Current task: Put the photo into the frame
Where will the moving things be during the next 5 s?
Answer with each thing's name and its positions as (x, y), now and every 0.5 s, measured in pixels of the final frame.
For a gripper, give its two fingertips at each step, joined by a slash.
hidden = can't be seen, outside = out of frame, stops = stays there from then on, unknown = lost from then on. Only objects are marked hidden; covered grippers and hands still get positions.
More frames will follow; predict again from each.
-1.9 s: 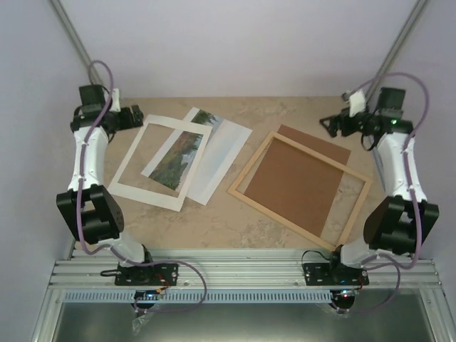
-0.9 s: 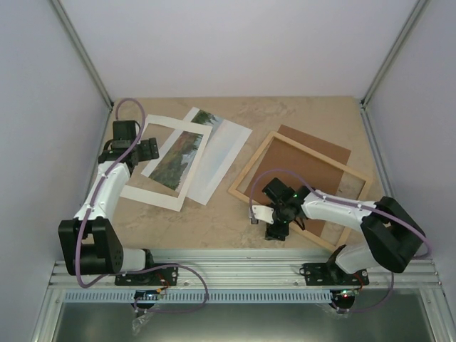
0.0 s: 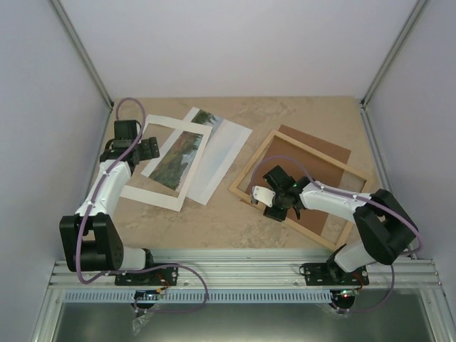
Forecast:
wooden picture frame: (304, 187) (306, 173) (299, 118) (282, 78) (248, 79) (220, 93) (217, 94) (216, 96) (221, 105) (230, 122) (251, 162)
robot's left gripper: (126, 150)/(153, 145) (130, 148)/(157, 143) (145, 113)/(171, 118) (156, 61)/(177, 77) (170, 58)/(187, 74) (175, 51)/(190, 68) (182, 55)/(192, 67) (186, 59)/(191, 66) (190, 79)/(193, 82) (183, 126)/(187, 126) (207, 157)/(212, 157)
robot's right gripper: (267, 215)/(270, 202) (271, 197)/(274, 193) (278, 148)/(280, 142) (279, 131)/(280, 122) (263, 157)/(259, 146) (255, 163)/(250, 154) (255, 164)/(249, 155) (255, 165)/(249, 156) (278, 135)/(270, 107) (298, 130)/(310, 125) (302, 153)/(320, 155)

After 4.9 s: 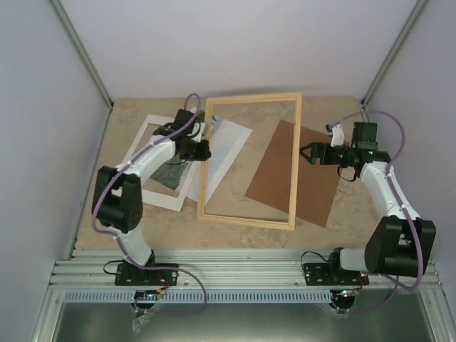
wooden picture frame: (250, 160) (254, 172) stops
white mat border: (162, 161) (162, 161) (162, 161) (162, 161) (162, 161) (162, 161) (167, 161) (171, 161) (171, 161) (170, 159) (169, 151)
clear plastic sheet: (163, 161) (163, 161) (163, 161) (163, 161) (163, 161) (163, 161) (167, 161) (170, 161) (170, 161) (170, 159) (169, 154)
robot's left gripper: (205, 155)/(210, 155) (213, 163)/(218, 163) (205, 152)/(223, 153) (128, 156)/(151, 151) (103, 153)/(124, 147) (115, 160)/(131, 153) (129, 164)/(140, 157) (105, 169)/(121, 161) (101, 194)/(118, 182) stops
robot's right gripper: (300, 150)/(317, 151) (310, 163)/(329, 166) (294, 152)/(310, 152) (218, 168)/(229, 163) (184, 184)/(194, 180) (168, 184)/(179, 179) (166, 182)/(177, 178) (169, 183)/(180, 178) (165, 211)/(168, 202) (177, 221)/(183, 212) (177, 205)/(187, 193)

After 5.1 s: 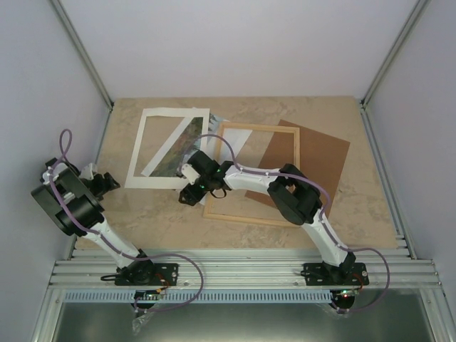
white mat border: (169, 148) (169, 148) (168, 148) (178, 141) (179, 140) (171, 137) (173, 143) stops
clear plastic sheet: (169, 152) (169, 152) (168, 151) (176, 148) (178, 147) (170, 145) (148, 142) (133, 120) (138, 96) (156, 93) (180, 107)
robot's left gripper: (102, 198)/(119, 186) (101, 201)/(120, 191) (105, 201)/(122, 194) (119, 187)/(137, 183) (135, 184)/(148, 181) (135, 185)/(140, 182) (106, 174)/(111, 172) (66, 132)/(75, 131) (114, 108)/(120, 107) (133, 104)/(134, 102) (145, 119)/(148, 118)
robot's right gripper: (180, 202)/(190, 190) (173, 212)/(186, 202) (169, 205)/(183, 201) (165, 204)/(178, 202) (164, 204)/(175, 203) (164, 205)/(175, 202) (173, 210)/(185, 203) (176, 180)/(185, 167) (202, 122)/(207, 116) (198, 100)/(198, 91) (203, 79)/(203, 78)

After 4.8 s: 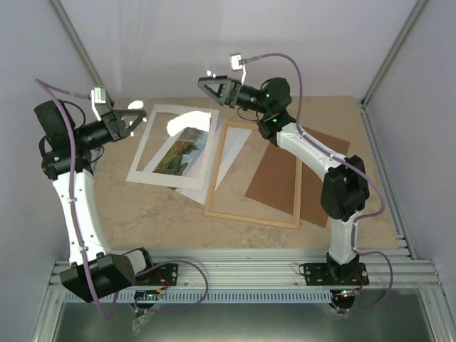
clear plastic sheet: (171, 96) (200, 128) (229, 160) (242, 168) (252, 172) (254, 174) (256, 176) stops
robot's left gripper: (143, 114)/(145, 113) (132, 128)/(151, 125) (116, 131)/(140, 124) (117, 134)/(141, 127) (119, 135)/(142, 128) (119, 136)/(142, 128) (119, 136)/(142, 128) (120, 137)/(142, 129) stops
robot's right gripper: (200, 83)/(200, 80) (221, 110)/(221, 110) (236, 163)/(236, 163) (253, 165)/(253, 165) (266, 167)/(266, 167) (273, 168)/(273, 168) (275, 173)/(275, 174) (275, 172)/(276, 172) (277, 174)/(278, 174) (277, 172)/(278, 173) (276, 170)/(276, 170)

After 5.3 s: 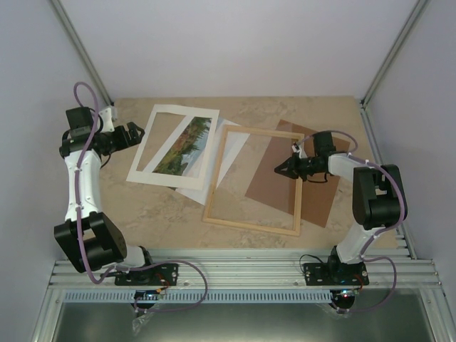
robot's left gripper: (121, 140)/(144, 132) (122, 140)/(144, 132) (123, 141)/(144, 132) (123, 141)/(144, 133) (122, 142)/(144, 133) (123, 143)/(145, 134) (127, 148)/(148, 140) stops
robot's right gripper: (276, 170)/(276, 170) (279, 170)/(279, 170) (279, 172)/(279, 173) (280, 174)/(280, 174) (282, 175)/(282, 175) (282, 177)/(282, 177) (282, 178)/(282, 178) (282, 177)/(283, 177) (282, 177)/(283, 178) (279, 175)/(280, 176) (272, 168)/(286, 175)

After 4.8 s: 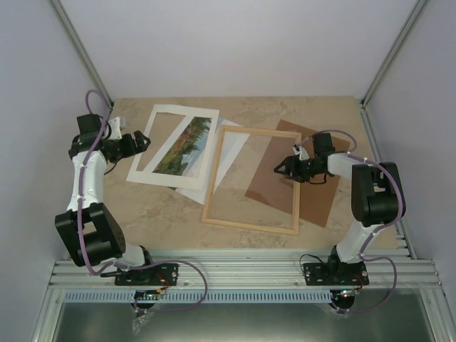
white mat border: (175, 146) (175, 146) (175, 146) (175, 146) (175, 146) (175, 146) (175, 146) (175, 146) (175, 146) (175, 149) (174, 158)
robot's left gripper: (128, 149)/(150, 141) (128, 147)/(149, 139) (127, 147)/(149, 138) (131, 148)/(155, 144) (154, 164)/(176, 169) (150, 165)/(172, 170) (127, 156)/(152, 157) (129, 160)/(151, 159) (154, 148)/(172, 157) (164, 167)/(177, 178) (162, 190)/(173, 204)
robot's right gripper: (275, 170)/(283, 175) (273, 165)/(290, 173) (281, 162)/(301, 168) (286, 164)/(301, 164) (290, 170)/(303, 170) (301, 170)/(309, 171) (299, 162)/(313, 163) (242, 155)/(255, 146) (229, 164)/(238, 154) (229, 166)/(238, 155) (229, 168)/(238, 157)

